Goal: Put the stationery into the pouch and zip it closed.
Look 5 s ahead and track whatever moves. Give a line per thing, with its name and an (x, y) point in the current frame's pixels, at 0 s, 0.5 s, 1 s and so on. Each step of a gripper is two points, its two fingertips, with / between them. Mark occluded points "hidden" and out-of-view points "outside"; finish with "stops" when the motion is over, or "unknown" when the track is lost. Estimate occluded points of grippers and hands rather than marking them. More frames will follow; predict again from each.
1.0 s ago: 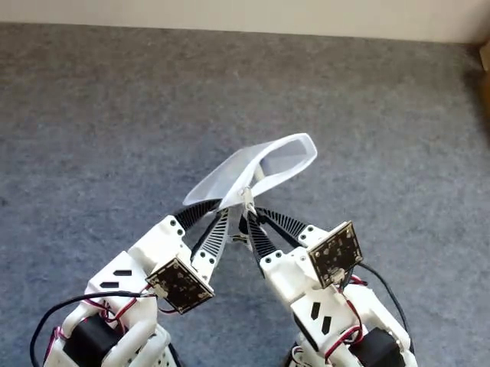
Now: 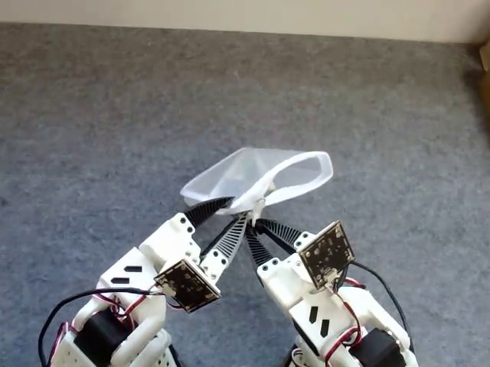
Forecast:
translucent mesh zipper pouch: (255, 180) (254, 177) (254, 178) (255, 181) (256, 183) (258, 184) (259, 183) (256, 195) (253, 215) (249, 235) (249, 239)
left gripper: (235, 197)/(247, 212) (238, 200)/(247, 211) (242, 206)/(246, 215) (243, 211)/(247, 220) (243, 213)/(247, 223) (242, 214)/(245, 223) (240, 214)/(243, 223) (216, 213)/(220, 221) (176, 212)/(181, 218) (136, 211)/(142, 215) (132, 212)/(140, 215)
right gripper: (247, 223)/(256, 219) (252, 220)/(260, 217) (281, 202)/(288, 198) (312, 184)/(320, 180) (335, 172)/(344, 169) (353, 172)/(361, 170) (331, 195)/(355, 191) (313, 219)/(348, 212) (313, 235)/(348, 227) (313, 251)/(348, 241) (319, 228)/(336, 226)

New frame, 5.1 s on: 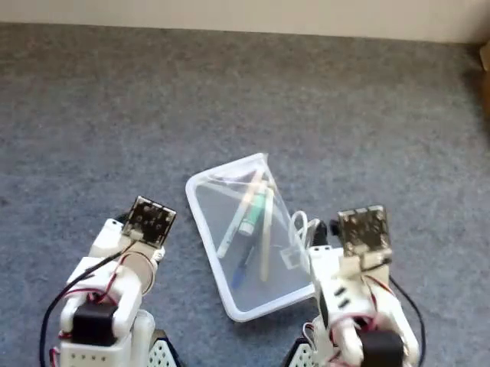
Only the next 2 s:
left gripper: (133, 212)/(141, 215) (141, 234)/(147, 237) (141, 240)/(147, 243) stops
right gripper: (321, 222)/(333, 221) (312, 255)/(322, 254) stops

